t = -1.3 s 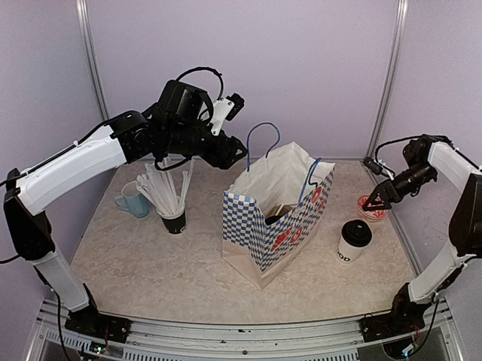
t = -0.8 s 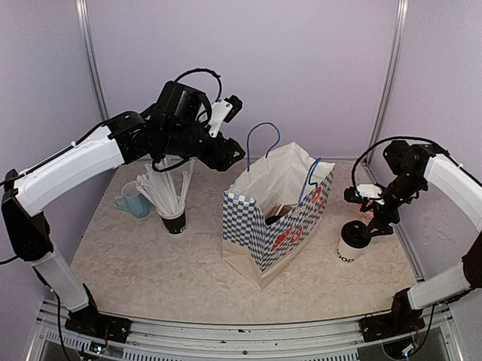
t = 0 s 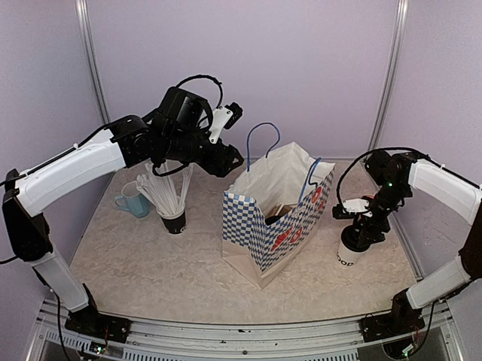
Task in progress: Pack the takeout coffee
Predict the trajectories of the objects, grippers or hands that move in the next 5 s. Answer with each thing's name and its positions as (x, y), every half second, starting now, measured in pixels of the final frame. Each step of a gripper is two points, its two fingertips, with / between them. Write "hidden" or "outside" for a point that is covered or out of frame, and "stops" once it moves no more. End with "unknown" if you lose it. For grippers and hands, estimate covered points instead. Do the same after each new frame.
white coffee cup with black lid: (353, 244) (356, 222) (358, 169) (337, 136) (304, 187) (303, 196) (310, 193) (322, 208) (332, 231) hidden hidden
blue checkered paper bag: (277, 213) (277, 213) (277, 213) (277, 213) (277, 214) (284, 218) (288, 220) (292, 226) (299, 235) (303, 244) (304, 246)
robot's left gripper: (224, 149)/(242, 162) (225, 146)/(244, 158) (232, 145)/(251, 152) (251, 165)/(259, 168) (261, 165)/(262, 165) (268, 167)/(269, 167) (277, 173)/(277, 174) (272, 160)/(280, 174) (255, 108)/(272, 125) (260, 165)/(273, 176) (265, 175)/(276, 184)
robot's right gripper: (358, 246)/(355, 226) (359, 244)/(357, 226) (369, 169)/(376, 151) (342, 125)/(346, 104) (318, 191)/(312, 167) (319, 215)/(311, 187) (321, 191)/(316, 164) (333, 208)/(326, 183) (346, 240)/(337, 213) (346, 245)/(338, 219) (336, 236)/(329, 211)

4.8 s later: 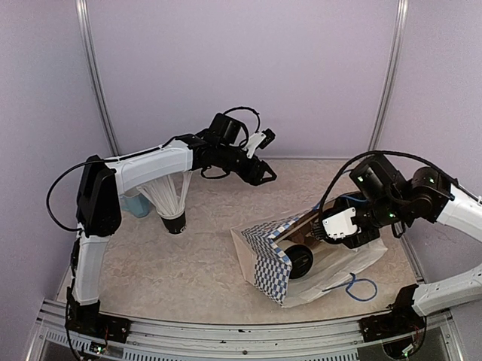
blue checkered paper bag: (305, 250) (301, 237) (297, 227) (292, 223) (288, 223) (290, 234) (292, 236) stops
robot's left gripper: (264, 169)/(275, 178) (267, 178)/(277, 186) (268, 182)/(277, 190) (260, 182)/(270, 190) (253, 173)/(264, 181) (252, 171)/(263, 180) (252, 172)/(263, 180) (254, 173)/(265, 183) (245, 162)/(257, 173) (224, 133)/(240, 145) unknown
robot's right gripper: (339, 239)/(333, 213) (331, 238)/(324, 213) (326, 234)/(320, 210) (319, 228)/(313, 206) (314, 232)/(306, 212) (318, 242)/(311, 223) (321, 241)/(313, 220) (320, 234)/(310, 204) (317, 207)/(308, 172) (353, 138)/(366, 112) unknown

